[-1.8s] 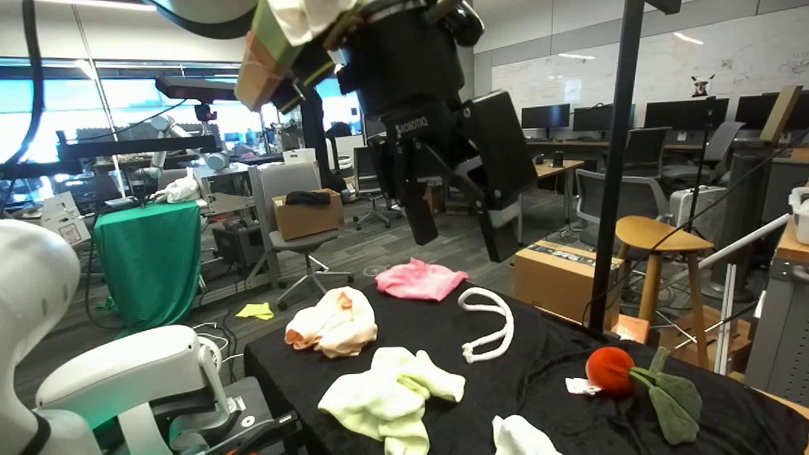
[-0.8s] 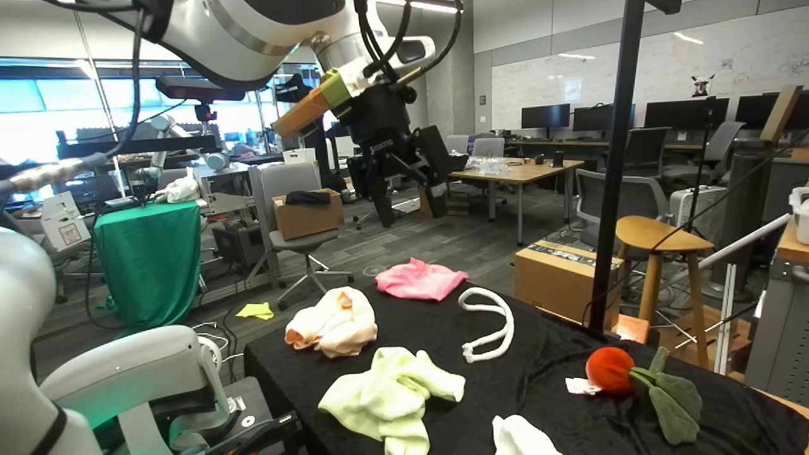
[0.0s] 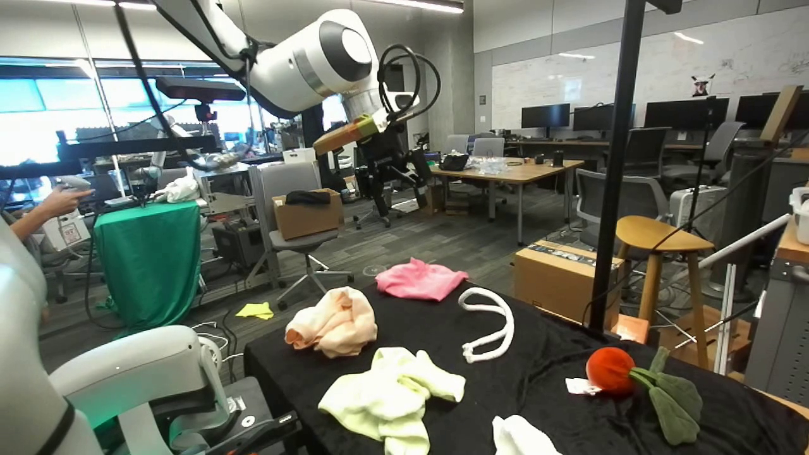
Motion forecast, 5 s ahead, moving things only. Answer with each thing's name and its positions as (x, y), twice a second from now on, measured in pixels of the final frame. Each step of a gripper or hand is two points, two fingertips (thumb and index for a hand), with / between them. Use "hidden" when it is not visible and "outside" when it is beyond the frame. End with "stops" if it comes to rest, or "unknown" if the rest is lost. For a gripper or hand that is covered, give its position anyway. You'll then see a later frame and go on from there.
human hand: (68, 186)/(94, 191) (87, 198)/(112, 204) (103, 199)/(128, 204) (115, 202)/(138, 206) (119, 209)/(140, 214) (117, 215)/(134, 217) (121, 225)/(139, 228) (125, 236)/(145, 241) (126, 243)/(145, 247) (125, 250)/(144, 253) (123, 257)/(142, 259)
gripper: (424, 206)/(388, 215) (429, 219)/(396, 223) (425, 229)/(395, 231) (428, 222)/(400, 225) (430, 236)/(404, 237) (416, 247)/(391, 248) (416, 250)/(392, 247) (422, 265)/(397, 259) (423, 279)/(398, 273) (423, 284)/(400, 276) (428, 285)/(405, 274)

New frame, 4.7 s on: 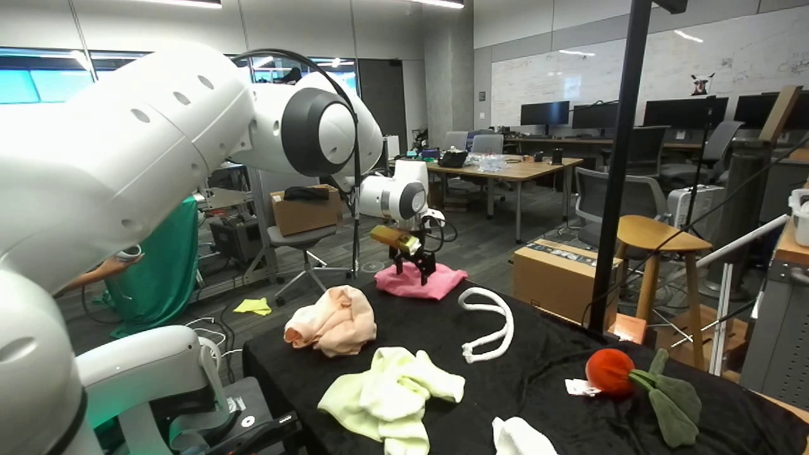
gripper: (424, 283)/(401, 273) (431, 289)/(408, 277) (430, 292)/(408, 280) (436, 289)/(413, 277) (445, 293)/(421, 281) (446, 298)/(423, 286) (439, 294)/(416, 280) (431, 293)/(409, 279) (422, 288)/(405, 277) (414, 284)/(410, 282) (415, 267)/(412, 265)

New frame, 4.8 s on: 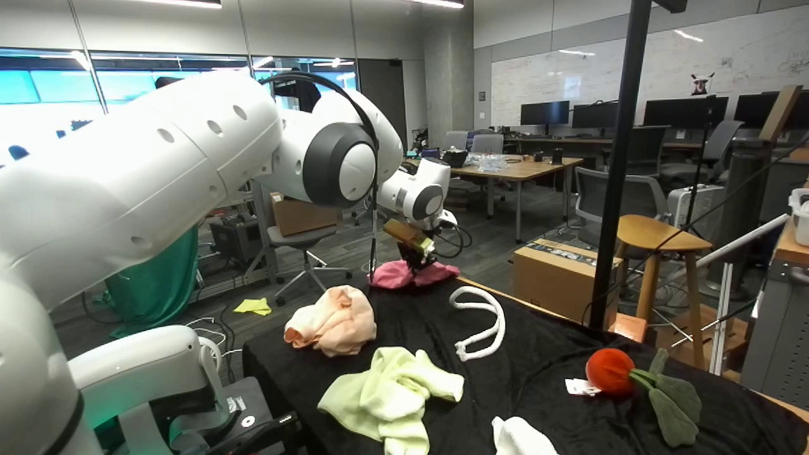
pink cloth: (412, 273) (425, 265) (437, 256) (454, 262) (462, 288) (467, 316) (469, 325) stops
white rope: (482, 324) (482, 324) (482, 324) (482, 324) (485, 329) (489, 336) stops
human hand: outside outside (57, 310)/(51, 327) (58, 311)/(52, 327) (62, 312)/(56, 329) (67, 314)/(60, 332) (60, 323)/(53, 338) outside outside (53, 334)/(74, 346) (49, 357)/(66, 365)
gripper: (413, 276)/(411, 275) (418, 249)/(416, 248) (431, 224)/(429, 223) (449, 225)/(447, 224) (469, 255)/(459, 251) (508, 276)/(476, 264) (536, 312)/(497, 293) (592, 322)/(544, 301) (631, 329)/(577, 311) (636, 345)/(584, 326) (641, 368)/(590, 346)

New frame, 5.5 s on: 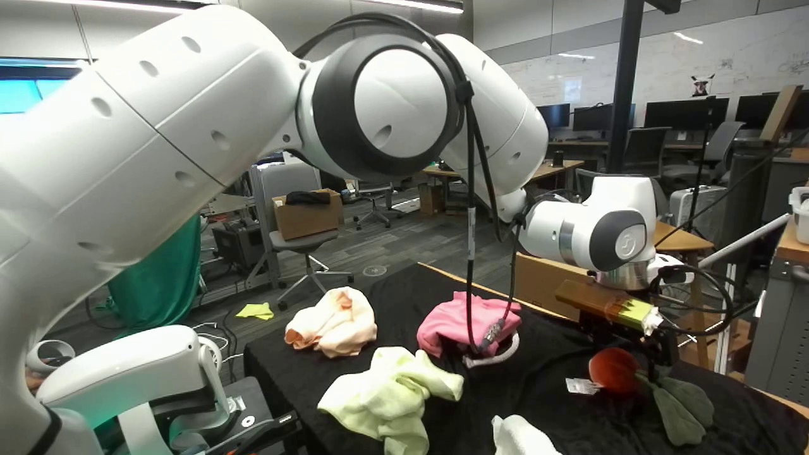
red plush radish with green leaves: (650, 389) (653, 390) (648, 387) (635, 374) (576, 340) (521, 316) (491, 314) (488, 324) (478, 322) (477, 326) (479, 331)
human hand: (49, 363)/(64, 370) (49, 361)/(63, 372) outside outside outside (53, 334)/(43, 349) (59, 334)/(44, 348) outside outside outside outside
gripper: (654, 379)/(602, 357) (654, 381)/(615, 363) (642, 374)/(630, 368) (631, 361)/(621, 357) (580, 328)/(572, 325) (511, 295)/(503, 293) (490, 297)/(483, 296) (486, 313)/(480, 312) (469, 304)/(463, 302) (470, 303)/(453, 298) (475, 291)/(444, 283)

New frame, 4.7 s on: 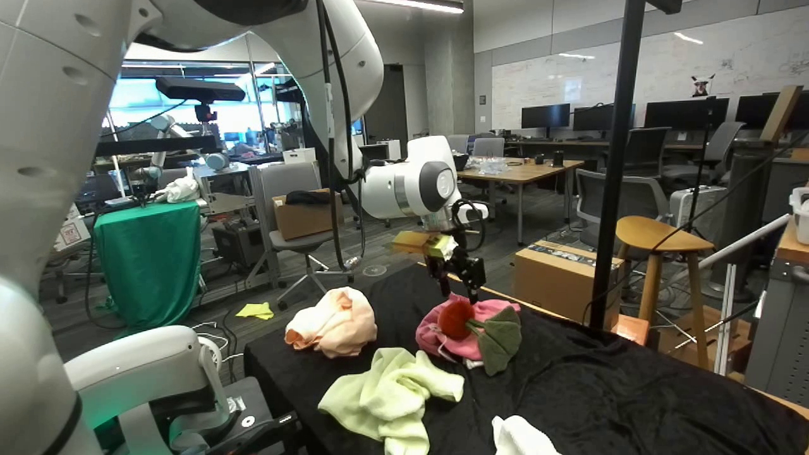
white towel: (523, 442) (523, 442) (523, 442) (523, 442) (524, 443) (526, 445) (525, 443) (524, 442) (527, 422) (536, 386) (525, 339)
gripper: (474, 302)/(449, 295) (479, 287)/(447, 279) (500, 315)/(461, 304) (532, 380)/(477, 358) (558, 454)/(491, 420) outside outside outside (534, 409)/(531, 407) (524, 312)/(521, 312) (506, 244)/(503, 244)

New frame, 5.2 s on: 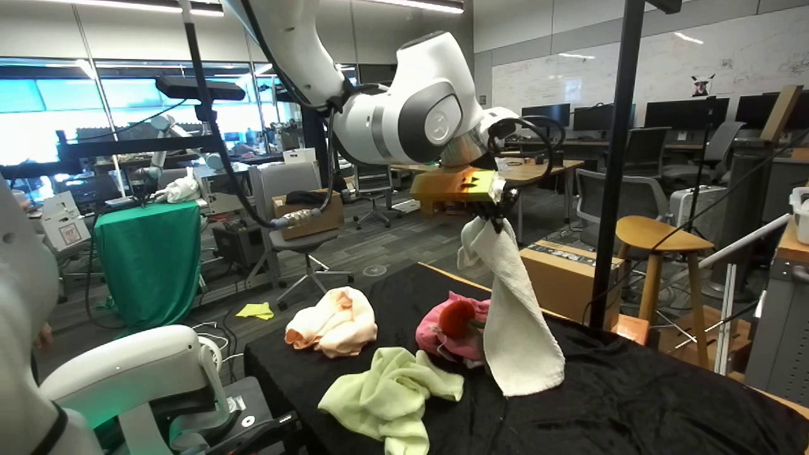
human hand: (52, 336)/(47, 351) (52, 335)/(46, 351) (53, 333)/(46, 350) (58, 331)/(52, 347) (66, 324)/(59, 341) stops
gripper: (499, 230)/(497, 230) (480, 224)/(477, 225) (479, 232)/(453, 233) (466, 269)/(428, 265) (442, 302)/(408, 291) (410, 336)/(384, 316) (383, 356)/(367, 328) (368, 382)/(354, 351) (406, 417)/(379, 388) (431, 412)/(408, 391) (416, 399)/(410, 393)

